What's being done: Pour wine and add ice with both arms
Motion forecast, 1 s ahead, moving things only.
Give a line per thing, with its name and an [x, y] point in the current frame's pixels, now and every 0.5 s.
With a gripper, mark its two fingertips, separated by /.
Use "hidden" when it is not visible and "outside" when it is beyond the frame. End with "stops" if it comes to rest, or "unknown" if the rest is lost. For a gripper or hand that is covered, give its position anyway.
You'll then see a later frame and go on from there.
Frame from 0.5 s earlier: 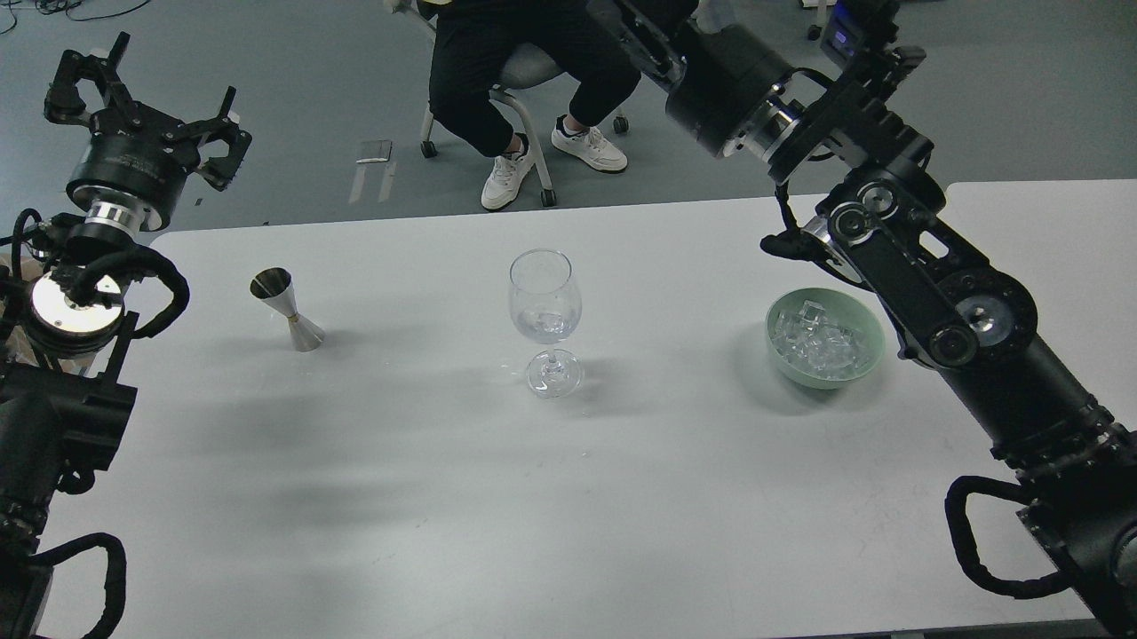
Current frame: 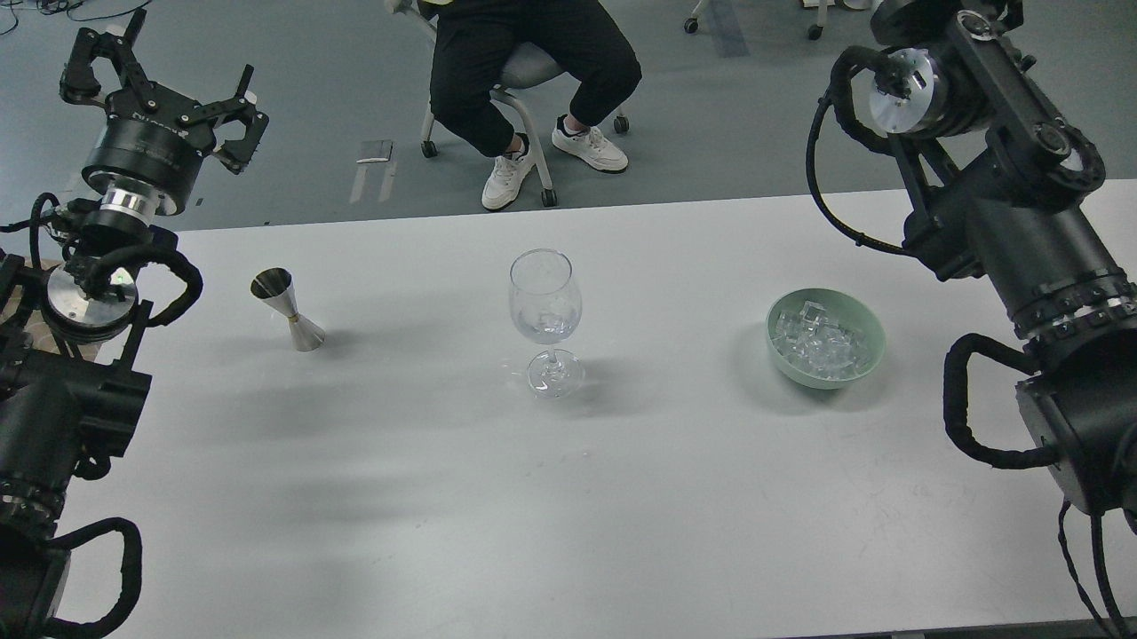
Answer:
robot's left gripper: [143, 16]/[241, 66] [161, 23]/[258, 72] [206, 52]/[291, 105]
robot's right gripper: outside outside outside/[819, 33]

